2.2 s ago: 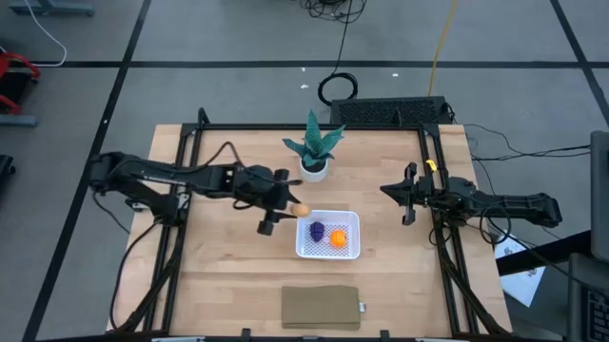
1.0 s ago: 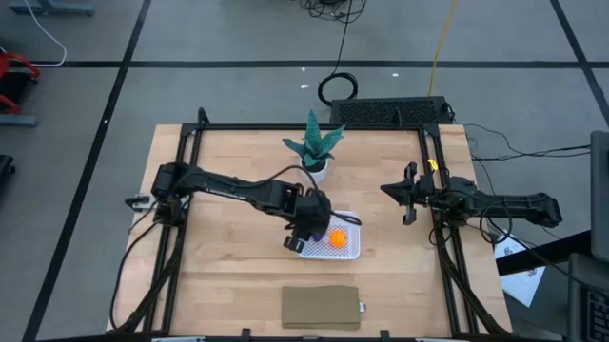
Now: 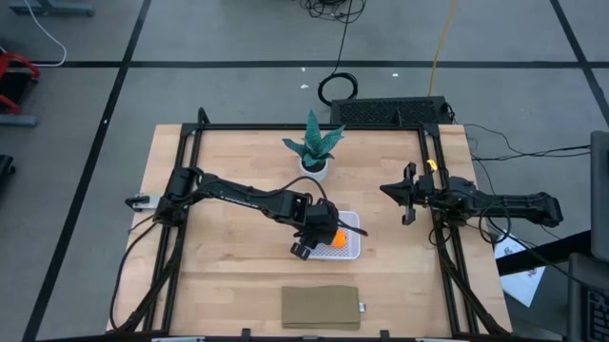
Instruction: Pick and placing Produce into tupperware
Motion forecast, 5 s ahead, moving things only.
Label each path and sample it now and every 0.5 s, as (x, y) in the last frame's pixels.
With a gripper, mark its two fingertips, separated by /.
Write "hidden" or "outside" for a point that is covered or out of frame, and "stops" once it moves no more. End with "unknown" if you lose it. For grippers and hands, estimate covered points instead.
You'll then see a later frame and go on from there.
robot's left gripper: (327, 231)/(321, 241) (324, 235)/(318, 245) (321, 237)/(315, 246) (320, 238)/(314, 248) (322, 235)/(312, 250) (327, 225)/(318, 239) (326, 214)/(326, 215) (317, 201)/(317, 201) (310, 203)/(310, 203) stops

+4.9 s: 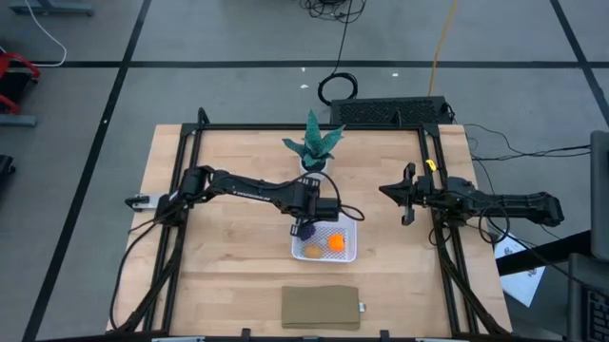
robot's left gripper: (309, 206)/(309, 206) (304, 202)/(304, 202) (302, 207)/(302, 207) (302, 208)/(302, 208) (306, 195)/(306, 195) (293, 178)/(293, 178) (275, 187)/(275, 187) (246, 197)/(246, 197) (240, 207)/(240, 207) stops

